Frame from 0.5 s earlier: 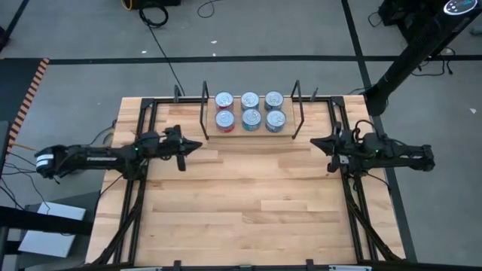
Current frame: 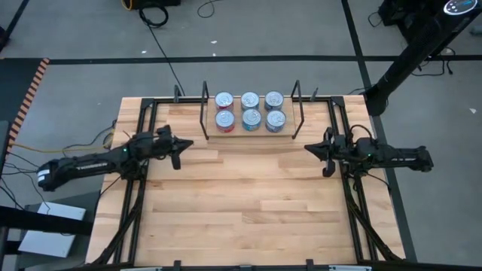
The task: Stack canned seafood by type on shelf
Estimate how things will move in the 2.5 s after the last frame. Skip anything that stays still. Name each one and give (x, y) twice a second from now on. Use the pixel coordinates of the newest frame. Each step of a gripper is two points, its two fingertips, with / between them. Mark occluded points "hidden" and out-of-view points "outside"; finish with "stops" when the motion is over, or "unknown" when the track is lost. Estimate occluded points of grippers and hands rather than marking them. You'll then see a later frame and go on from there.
robot's left gripper: (195, 143)/(195, 143) (181, 134)/(181, 134) (186, 136)/(187, 136) (184, 131)/(184, 131) stops

